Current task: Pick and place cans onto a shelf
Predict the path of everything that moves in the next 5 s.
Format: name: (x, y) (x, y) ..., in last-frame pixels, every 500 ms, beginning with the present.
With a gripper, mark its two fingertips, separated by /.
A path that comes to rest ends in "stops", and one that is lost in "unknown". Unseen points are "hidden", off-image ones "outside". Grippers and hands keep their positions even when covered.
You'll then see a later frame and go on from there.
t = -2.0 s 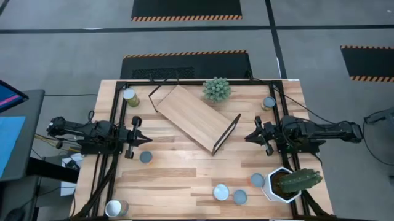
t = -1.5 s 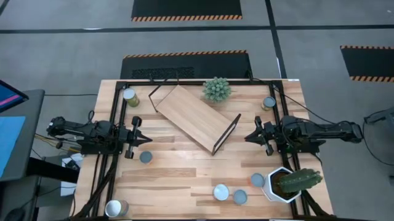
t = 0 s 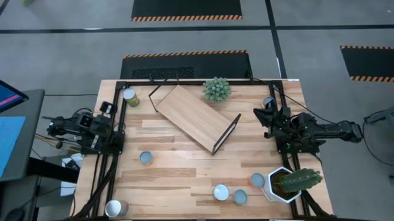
robot's left gripper: (108, 124)/(108, 124) (125, 126)/(125, 127) (138, 105)/(138, 105) (136, 108)/(136, 108) (137, 109)/(137, 109) (137, 109)/(137, 109) (132, 105)/(132, 105) (124, 92)/(124, 92) (125, 83)/(125, 83) (130, 82)/(130, 82) (127, 87)/(127, 87)
robot's right gripper: (253, 111)/(254, 109) (246, 117)/(246, 115) (243, 122)/(244, 120) (243, 122)/(244, 120) (243, 122)/(244, 119) (245, 118)/(245, 116) (264, 108)/(263, 106) (273, 83)/(275, 80) (282, 80)/(284, 79) (271, 83)/(274, 82) (284, 87)/(287, 87)

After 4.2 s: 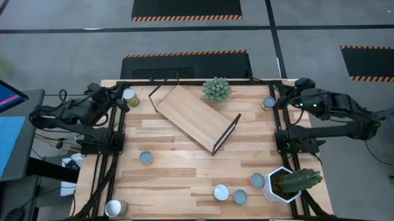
green can with white lid: (131, 98) (131, 98) (131, 98) (131, 98) (131, 98) (131, 98) (131, 104) (130, 110) (130, 115) stops
robot's left gripper: (126, 82)/(126, 82) (128, 89)/(128, 89) (124, 85)/(124, 85) (127, 90)/(127, 90) (127, 92)/(127, 92) (130, 97)/(130, 97) (126, 104)/(126, 104) (125, 113)/(125, 113) (119, 100)/(119, 100) (109, 103)/(109, 103) (116, 103)/(116, 103)
robot's right gripper: (276, 87)/(279, 86) (279, 84)/(282, 83) (283, 89)/(286, 89) (283, 90)/(285, 89) (279, 99)/(281, 99) (274, 100)/(277, 99) stops

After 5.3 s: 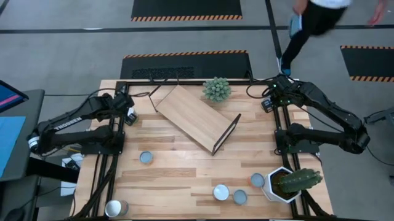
green can with white lid: (130, 115) hidden hidden hidden hidden hidden (164, 144) stops
robot's left gripper: (125, 108)/(125, 108) (125, 110)/(125, 110) (124, 109)/(124, 109) (124, 109)/(124, 109) (129, 113)/(129, 113) (136, 120)/(136, 120) (155, 131)/(155, 131) (141, 140)/(141, 140) (143, 134)/(143, 134) (143, 129)/(143, 129) (142, 129)/(142, 129)
robot's right gripper: (271, 101)/(273, 99) (271, 101)/(273, 99) (271, 100)/(273, 99) (271, 100)/(273, 99) (271, 100)/(273, 99) (271, 100)/(273, 99) (271, 100)/(273, 99) (273, 103)/(276, 102) (267, 103)/(269, 102) (263, 105)/(266, 104) (259, 106)/(266, 103)

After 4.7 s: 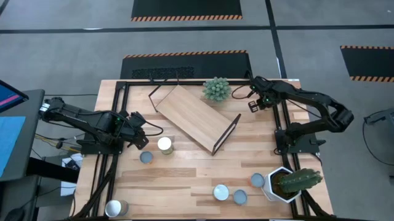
tan can with blue lid: hidden hidden hidden (244, 82) (219, 86) (206, 100) (204, 109) hidden hidden hidden (209, 117)
robot's left gripper: (142, 129)/(142, 129) (142, 129)/(142, 129) (142, 128)/(142, 128) (142, 126)/(142, 126) (143, 125)/(143, 125) (143, 124)/(143, 124) (143, 124)/(143, 124) (144, 124)/(144, 124) (145, 128)/(145, 128) (141, 148)/(141, 149) (133, 174)/(133, 174)
robot's right gripper: (260, 105)/(264, 104) (259, 107)/(266, 105) (263, 107)/(263, 106) (251, 88)/(251, 88) (214, 91)/(214, 90) (204, 106)/(204, 106) (204, 116)/(204, 116) (206, 120)/(207, 117) (200, 107)/(201, 103) (244, 78)/(247, 76) (256, 90)/(258, 87)

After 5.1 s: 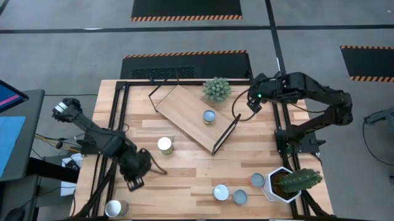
grey can with white lid: (116, 209) (116, 209) (116, 209) (116, 209) (124, 205) hidden (172, 165) stops
robot's left gripper: (133, 181)/(133, 181) (115, 209)/(115, 209) (111, 212)/(111, 212) (113, 207)/(113, 207) (126, 203)/(126, 203) (165, 170)/(165, 170) (150, 173)/(150, 173) (146, 161)/(146, 161) (146, 159)/(146, 159) stops
robot's right gripper: (256, 92)/(259, 90) (253, 102)/(255, 99) (253, 105)/(254, 102) (256, 103)/(258, 100) (259, 101)/(261, 98) (259, 101)/(261, 99) (258, 117)/(259, 114) (253, 157)/(253, 153) (251, 172)/(253, 166) (254, 176)/(254, 167) (257, 175)/(257, 166)

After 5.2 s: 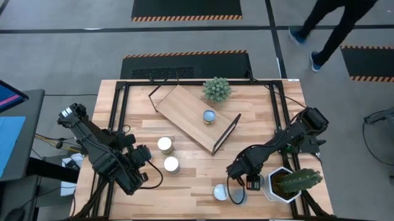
orange can: (256, 180) (256, 180) hidden (213, 152) (199, 140) (195, 133) (194, 134) hidden hidden (199, 129) (199, 129)
robot's right gripper: (254, 179)/(254, 170) (252, 180)/(253, 173) (251, 175)/(251, 175) (238, 160)/(238, 160) (202, 132)/(202, 132) (201, 128)/(201, 128) (202, 126)/(202, 126) (202, 127)/(202, 126) (203, 125)/(203, 123) stops

